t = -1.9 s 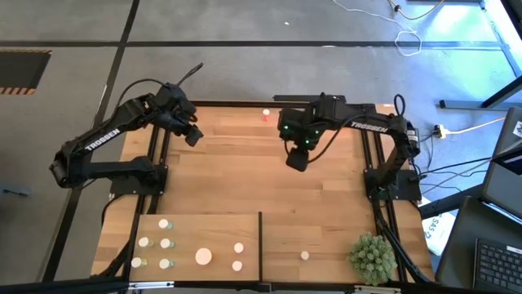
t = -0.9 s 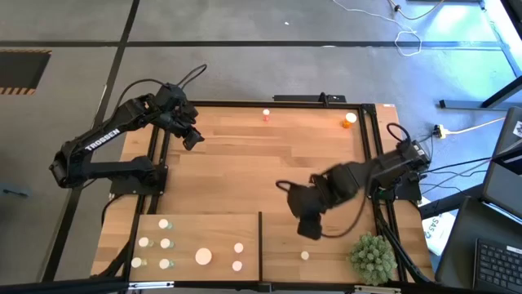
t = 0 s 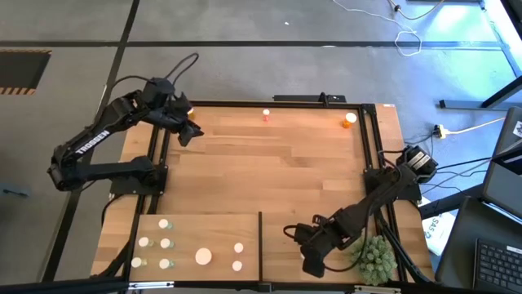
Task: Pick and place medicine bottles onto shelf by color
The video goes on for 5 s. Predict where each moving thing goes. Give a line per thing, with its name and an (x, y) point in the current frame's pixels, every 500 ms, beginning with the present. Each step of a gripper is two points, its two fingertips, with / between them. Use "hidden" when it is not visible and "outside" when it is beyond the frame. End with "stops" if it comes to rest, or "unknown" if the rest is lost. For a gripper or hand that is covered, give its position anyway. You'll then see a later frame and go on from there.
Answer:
robot's left gripper: (201, 128)/(204, 133) (204, 144)/(202, 151) (205, 143)/(203, 149) (205, 143)/(203, 149) (205, 143)/(203, 149) (205, 143)/(203, 149) (205, 143)/(203, 149) (205, 137)/(204, 143) (205, 134)/(205, 141) (213, 134)/(211, 141) (237, 130)/(235, 139)
robot's right gripper: (305, 256)/(307, 246) (301, 260)/(302, 251) (303, 259)/(304, 250) (305, 261)/(306, 252) (306, 258)/(307, 249) (303, 257)/(304, 248) (302, 256)/(303, 249) (300, 245)/(302, 239) (285, 214)/(289, 208) (271, 173)/(275, 167) (258, 140)/(261, 134)

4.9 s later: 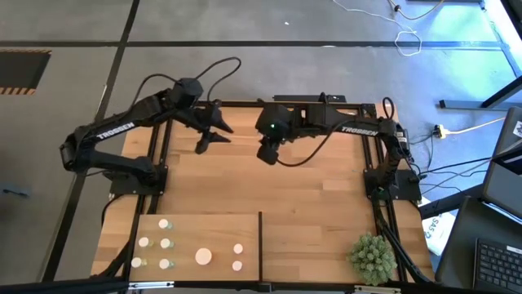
clear bottle with white cap: hidden hidden hidden hidden hidden (258, 131) (256, 130) (247, 129) (220, 137) (191, 151) (156, 175)
robot's left gripper: (233, 132)/(231, 140) (251, 127)/(249, 135) (255, 126)/(254, 134) (257, 128)/(256, 136) (257, 129)/(256, 135) (257, 130)/(256, 134) (257, 130)/(256, 134) (248, 127)/(247, 131) (218, 133)/(217, 137) (193, 150)/(191, 154) (158, 174)/(154, 178)
robot's right gripper: (260, 142)/(263, 136) (253, 135)/(255, 128) (252, 134)/(254, 128) (252, 134)/(254, 128) (252, 134)/(254, 128) (252, 134)/(254, 127) (252, 134)/(255, 123) (255, 129)/(259, 117) (253, 135)/(254, 122) (252, 144)/(248, 132) (244, 142)/(240, 130)

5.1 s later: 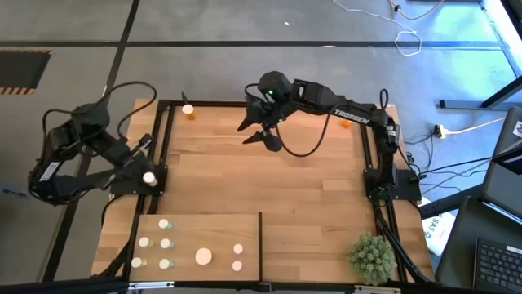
clear bottle with white cap: (151, 179) (143, 194) (139, 198) (136, 202) (133, 207) (135, 206) (135, 206) (134, 208) (137, 211) (140, 212) (143, 213)
robot's left gripper: (155, 176)/(151, 181) (146, 191)/(141, 195) (144, 199)/(139, 202) (134, 205)/(128, 207) (137, 204)/(131, 207) (139, 204)/(133, 206) (139, 204)/(133, 207) (138, 206)/(132, 209) (144, 208)/(137, 210) (150, 211)/(144, 212) (149, 213)/(143, 214)

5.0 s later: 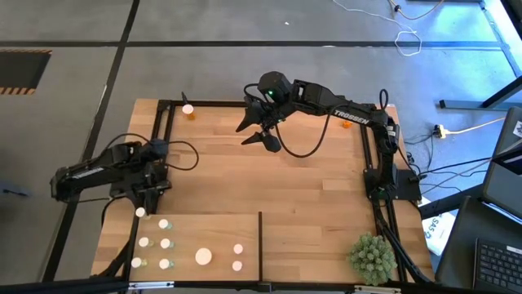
clear bottle with white cap: (143, 213) (143, 214) (144, 215) (145, 216) (146, 218) (149, 221) stops
robot's left gripper: (149, 213)/(143, 214) (148, 215)/(143, 216) (148, 216)/(142, 217) (149, 216)/(143, 216) (148, 219)/(142, 220) (151, 222)/(145, 223) (153, 223)/(148, 224) (154, 223)/(147, 224) (155, 223)/(144, 224) (150, 223)/(140, 224) (151, 218)/(140, 221)

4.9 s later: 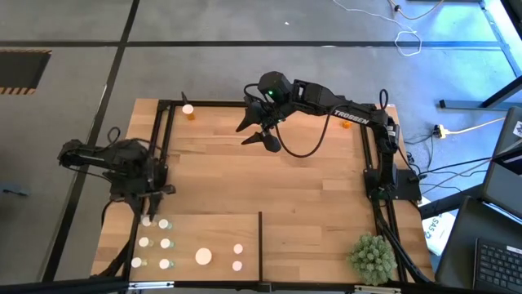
robot's left gripper: (148, 221)/(137, 222) (180, 194)/(170, 200) (202, 158)/(200, 166) (195, 138)/(200, 143) (190, 129)/(196, 133) (193, 123)/(198, 126) (196, 118)/(202, 120) stops
robot's right gripper: (242, 144)/(237, 132) (242, 144)/(237, 132) (242, 144)/(237, 132) (241, 144)/(237, 132) (247, 112)/(249, 103) (268, 101)/(271, 92) (276, 106)/(276, 97) (270, 115)/(270, 106) (267, 117)/(267, 108) stops

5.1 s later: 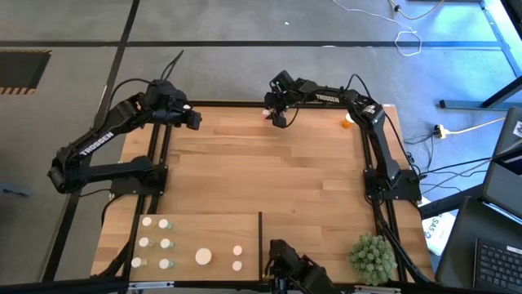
pink bottle with white cap: (266, 115) (266, 115) (266, 115) (265, 113) (253, 119) (242, 133) (247, 164) (246, 180) (239, 193) (237, 207) (238, 216)
robot's left gripper: (197, 117)/(202, 119) (196, 117)/(202, 119) (196, 117)/(202, 119) (197, 117)/(202, 119) (204, 118)/(207, 124) (211, 128)/(211, 135) (214, 145)/(210, 152) (215, 163)/(209, 170) (210, 184)/(203, 191) (205, 197)/(197, 204) (202, 203)/(194, 210)
robot's right gripper: (266, 118)/(266, 110) (266, 117)/(266, 112) (266, 116)/(266, 112) (266, 114)/(266, 109) (254, 117)/(254, 113) (243, 133)/(243, 127) (249, 173)/(245, 167) (247, 181)/(244, 175) (239, 201)/(237, 194) (236, 215)/(234, 208) (239, 219)/(239, 212)

